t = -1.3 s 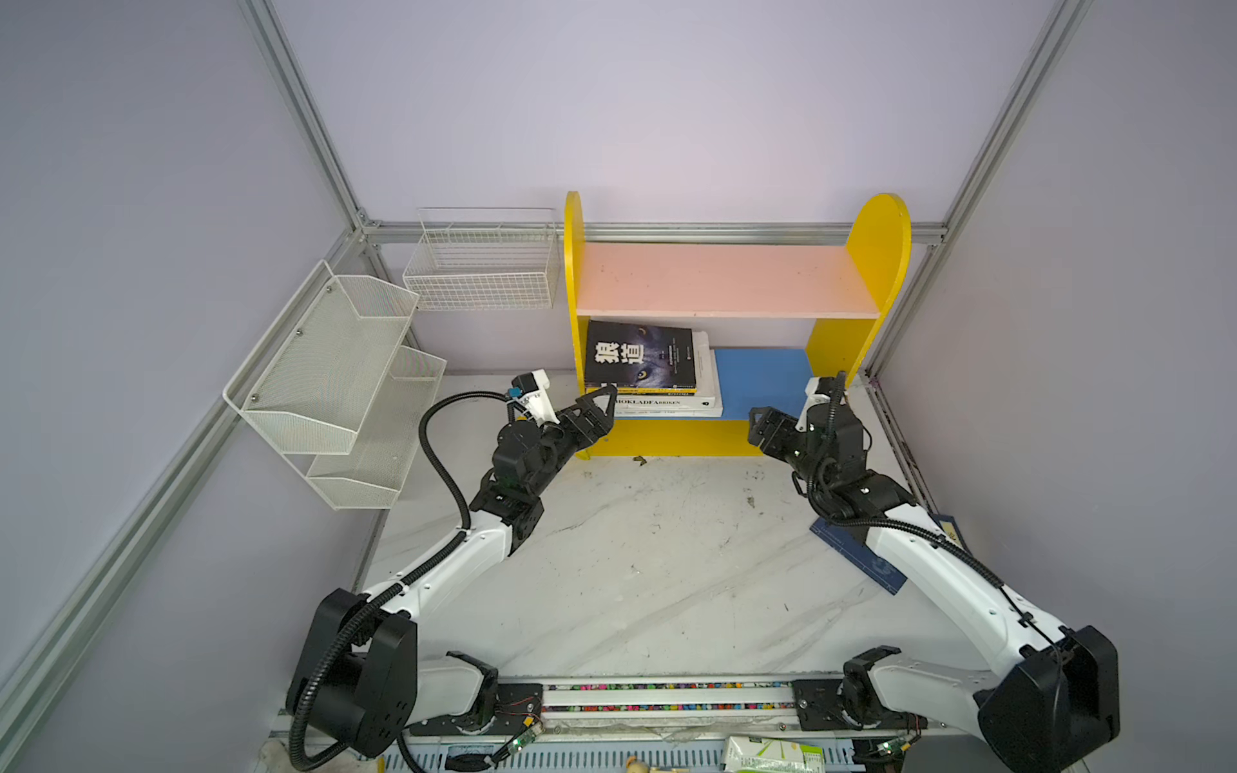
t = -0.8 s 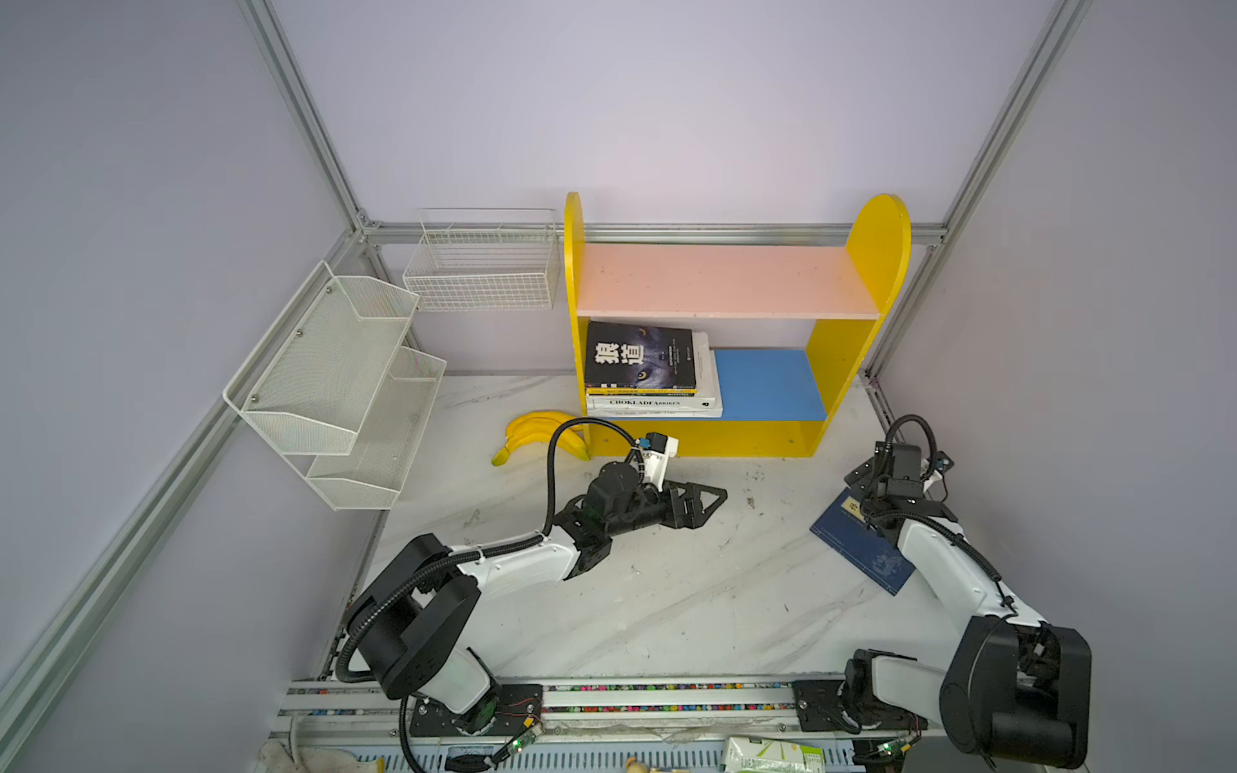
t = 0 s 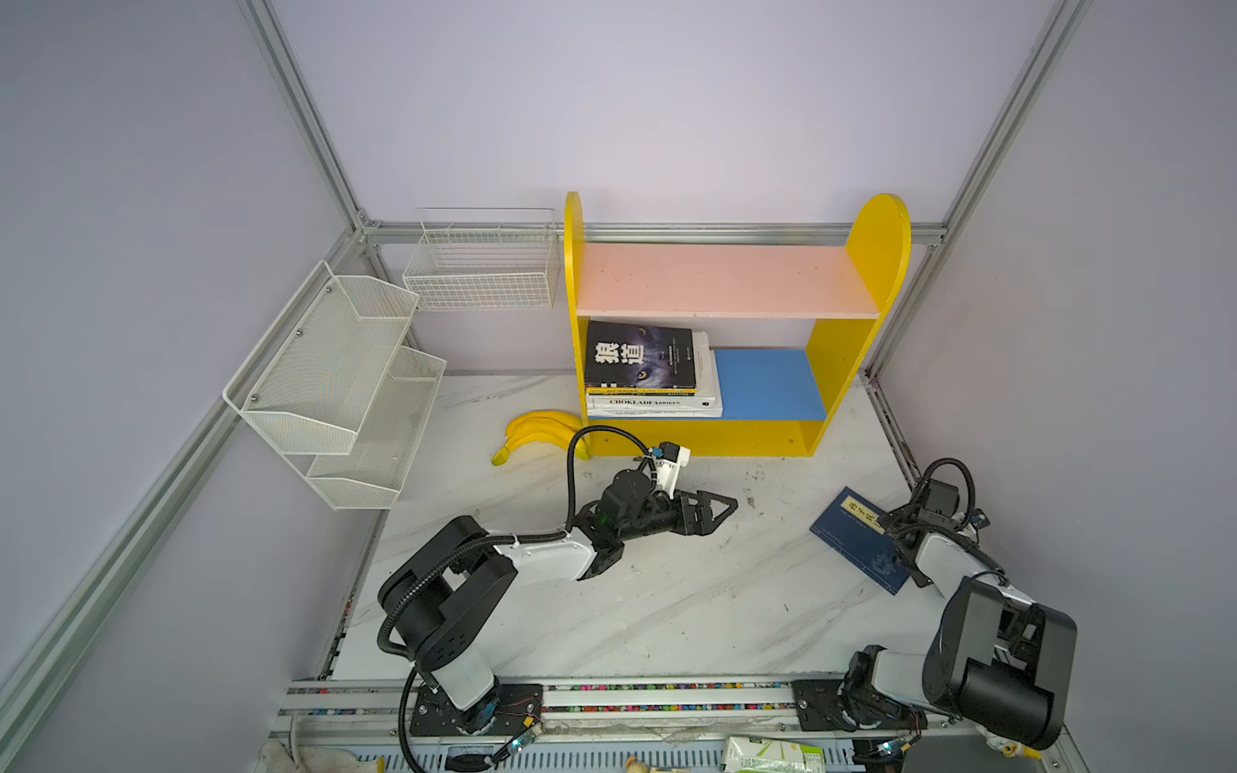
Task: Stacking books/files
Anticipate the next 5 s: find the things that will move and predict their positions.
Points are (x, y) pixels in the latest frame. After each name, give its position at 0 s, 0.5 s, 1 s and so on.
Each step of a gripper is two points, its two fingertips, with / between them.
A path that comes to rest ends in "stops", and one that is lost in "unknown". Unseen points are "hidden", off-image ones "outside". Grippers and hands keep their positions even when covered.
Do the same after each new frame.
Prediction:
dark blue book with yellow label: (864, 539) (823, 526) (781, 513) (747, 503) (741, 504) (721, 507) (704, 510) (699, 510) (686, 507) (671, 502) (661, 497)
robot's left gripper: (707, 501)/(736, 505) (708, 502)/(737, 505) (706, 513)/(736, 512) (693, 507)/(725, 502) (675, 499)/(709, 489) (654, 509)/(688, 496) (649, 518)/(684, 504) (654, 525)/(686, 508) (658, 522)/(682, 498) (653, 508)/(664, 492) (650, 506)/(653, 503)
robot's right gripper: (904, 526)/(931, 570) (883, 519)/(904, 548) (790, 506)/(811, 523) (792, 462)/(815, 478) (774, 481)/(795, 493) (734, 498)/(755, 507) (724, 496)/(739, 501) (724, 494)/(731, 496) (700, 493)/(704, 494) (684, 490)/(687, 491) (677, 490)/(693, 493)

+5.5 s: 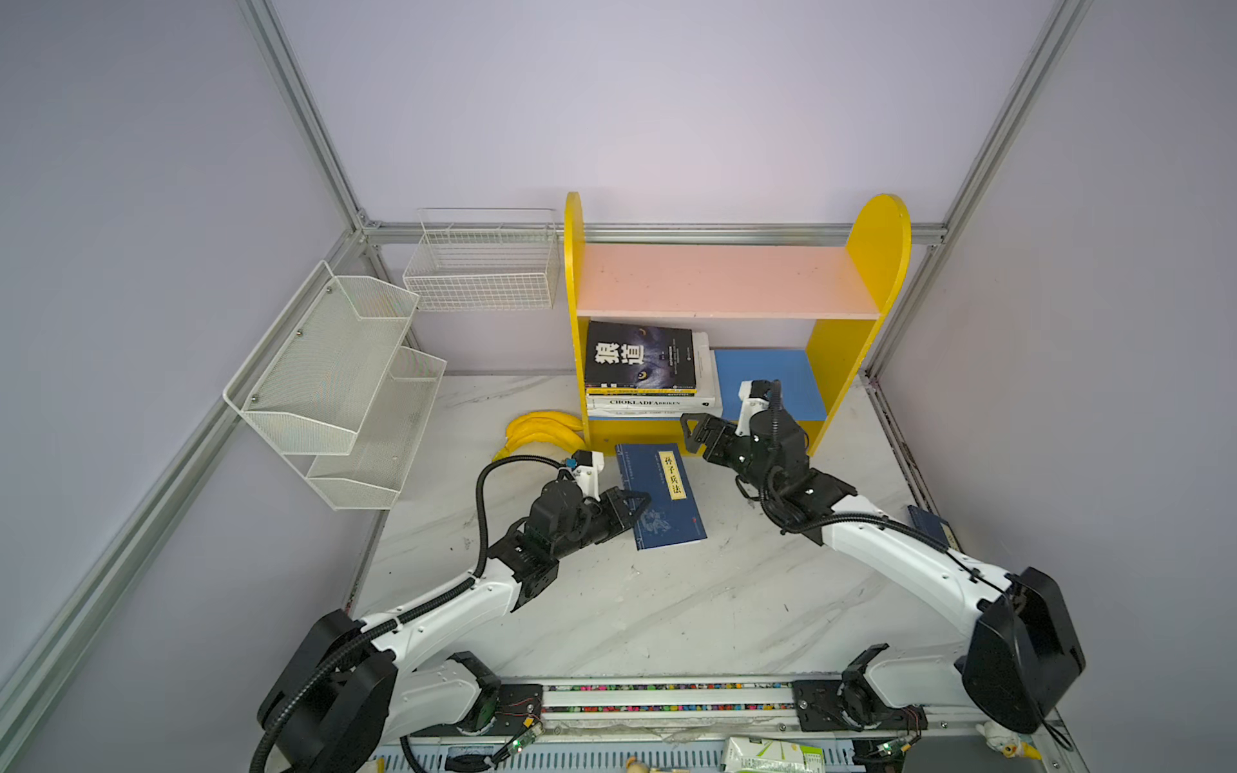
dark blue book with yellow label: (661, 495) (690, 435) (677, 394) (657, 364) (646, 354) (647, 354) (676, 346) (672, 351) (660, 348) (650, 344) (641, 342)
robot's left gripper: (646, 499)/(649, 498) (674, 441)/(677, 440) (669, 403)/(671, 401) (645, 368)/(647, 365) (637, 357)/(638, 354) (638, 358)/(640, 354) (615, 355)/(624, 337) (627, 359)/(634, 345) (629, 349)/(630, 347) (617, 345)/(618, 343) (614, 345)/(615, 342)
robot's right gripper: (685, 416)/(722, 428) (735, 395)/(757, 412) (734, 413)/(745, 429) (700, 418)/(708, 435) (669, 385)/(673, 398) (661, 379)/(661, 382) (694, 372)/(693, 375) (702, 371)/(701, 375) (702, 369)/(699, 378) (690, 365)/(688, 375) (683, 360)/(683, 364)

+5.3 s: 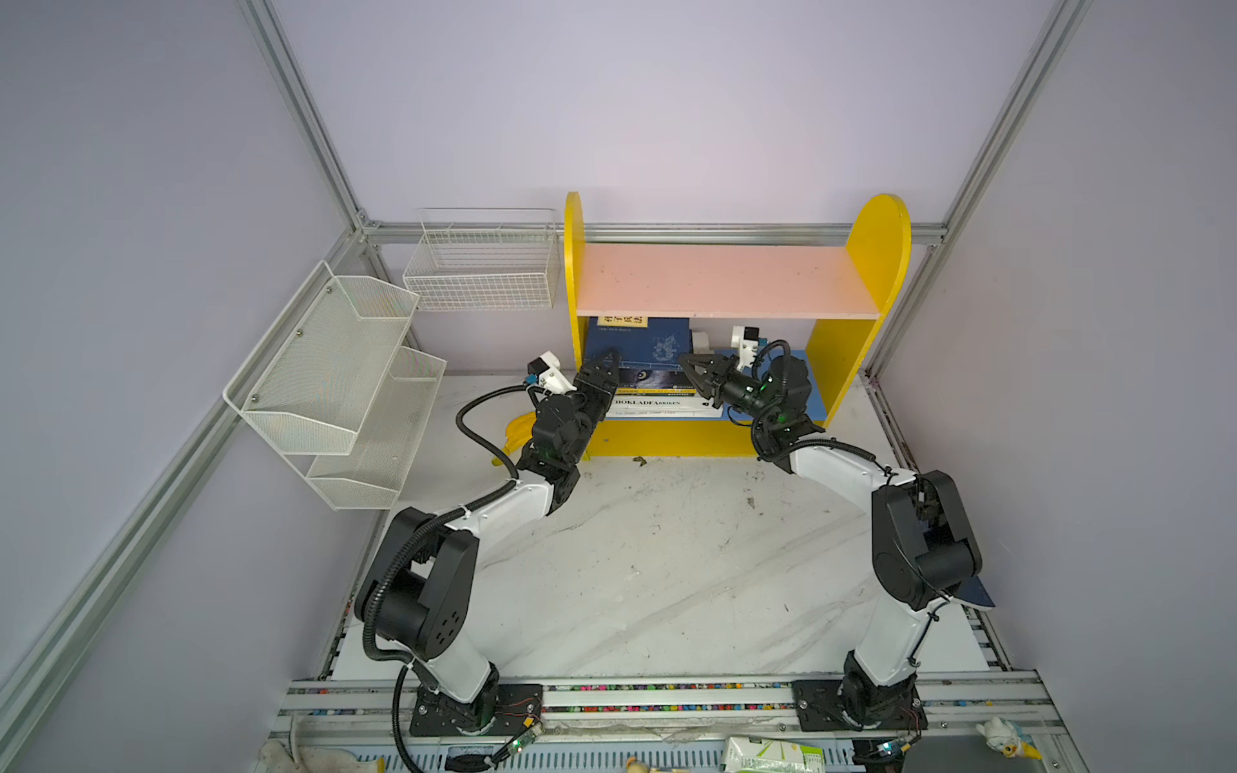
robot's left gripper: (611, 363)/(615, 349) (561, 390)/(571, 368) (539, 402)/(550, 379) (539, 413)/(565, 385) (554, 414)/(580, 391) (562, 395)/(588, 375) (568, 386)/(594, 367) (567, 393)/(596, 372) (566, 393)/(596, 370) (565, 393)/(595, 370) (556, 376)/(586, 353)
robot's right gripper: (680, 356)/(680, 359) (677, 360)/(678, 363) (680, 359)/(681, 363) (674, 362)/(676, 365) (673, 364)/(674, 368) (671, 365)/(673, 368) (671, 367)/(672, 370) (670, 369)/(673, 372) (667, 360)/(678, 370) (677, 353)/(692, 363) (705, 368)/(724, 376)

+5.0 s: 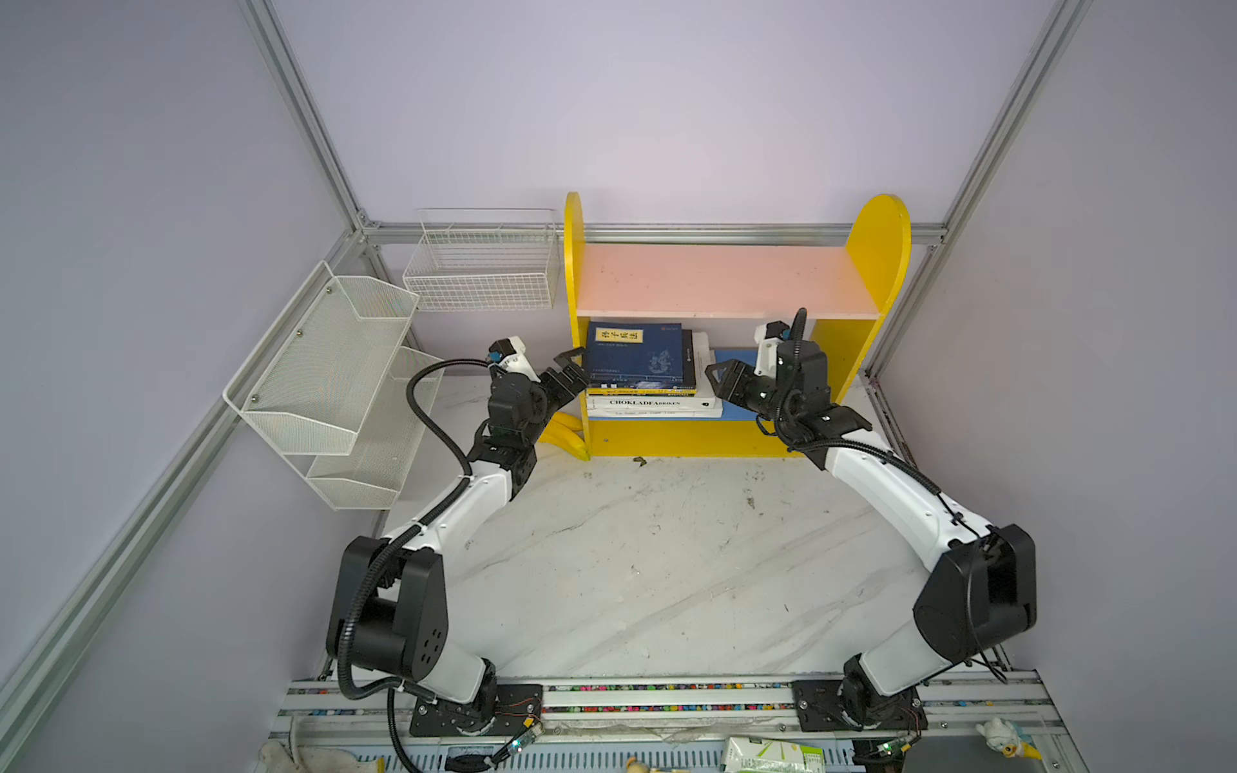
dark blue book with yellow label: hidden (949, 557) (949, 557) (949, 557) (949, 557) (949, 557) (947, 558) (942, 539) (914, 423) (828, 395) (757, 388)
robot's left gripper: (554, 373)/(584, 350) (564, 388)/(593, 373) (623, 411)/(649, 403) (696, 454)/(719, 454) (746, 494)/(770, 499) (745, 492)/(770, 496) (743, 491)/(769, 495) (743, 490)/(770, 493) (724, 457)/(748, 456) (713, 442)/(734, 436) (715, 424)/(731, 418)
robot's right gripper: (708, 368)/(728, 376) (820, 415)/(850, 438) (867, 489)/(874, 527) (918, 518)/(910, 555) (931, 537)/(918, 570) (936, 549)/(922, 573) (945, 564)/(939, 571) (939, 542)/(935, 547) (926, 438)/(925, 443) (821, 409)/(821, 413) (770, 408)/(770, 412)

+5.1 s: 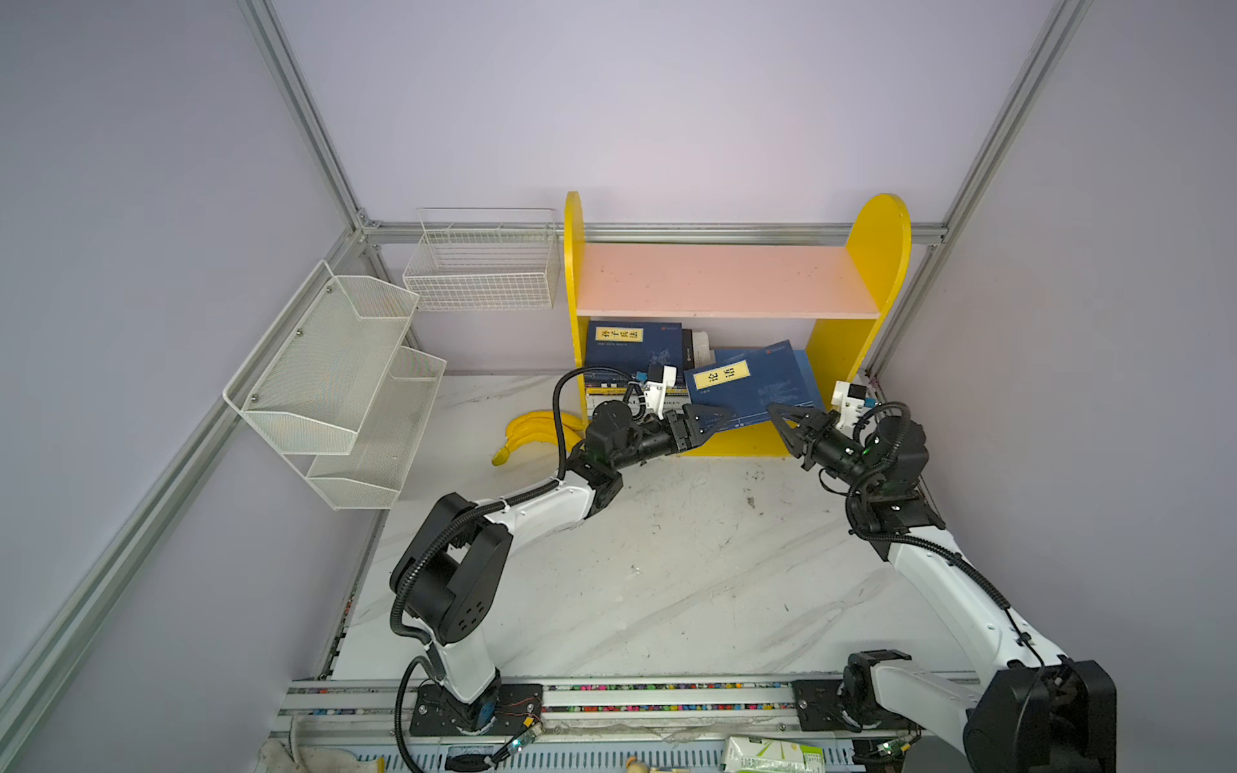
dark blue book with yellow label: (748, 386) (749, 390) (732, 385) (718, 379) (713, 374) (709, 371) (707, 373) (703, 350) (659, 346) (634, 348) (635, 345)
robot's left gripper: (715, 420)/(730, 414) (714, 409)/(719, 406) (704, 393)/(705, 392) (685, 393)/(687, 392) (679, 381)/(681, 380) (681, 379)/(682, 378) (676, 382)/(681, 377) (590, 341)/(616, 337) (548, 390)/(580, 380) (534, 398)/(571, 384) (534, 399)/(571, 385)
robot's right gripper: (770, 406)/(770, 410) (769, 413)/(768, 417) (756, 412)/(757, 426) (751, 404)/(753, 413) (752, 399)/(751, 402) (751, 395)/(749, 401) (750, 395)/(750, 397) (741, 372)/(741, 375) (695, 361)/(695, 364) (670, 361)/(671, 364) (667, 356)/(668, 359)

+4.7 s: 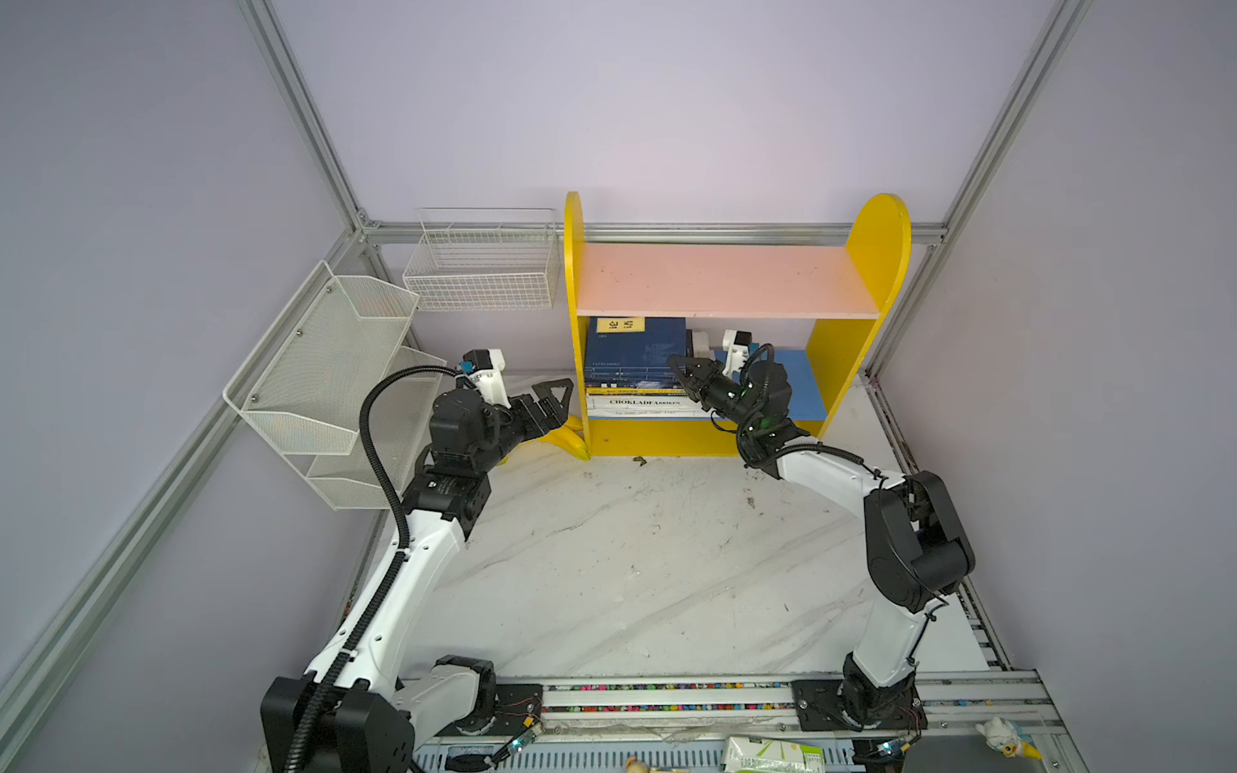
robot's left gripper: (533, 397)/(571, 383) (538, 397)/(574, 384) (551, 405)/(584, 390) (558, 404)/(588, 387) (561, 390)/(589, 371) (570, 385)/(598, 365) (573, 379)/(604, 361) (576, 376)/(606, 358) (575, 374)/(606, 355) (558, 370)/(586, 350) (536, 368)/(564, 349)
robot's right gripper: (670, 358)/(671, 361) (666, 357)/(668, 360) (666, 356)/(667, 359) (666, 358)/(668, 360) (666, 360)/(668, 363) (667, 361)/(669, 364) (667, 362)/(669, 365) (683, 348)/(695, 359) (683, 346)/(695, 353) (675, 353)/(683, 357) (669, 349)/(680, 355)

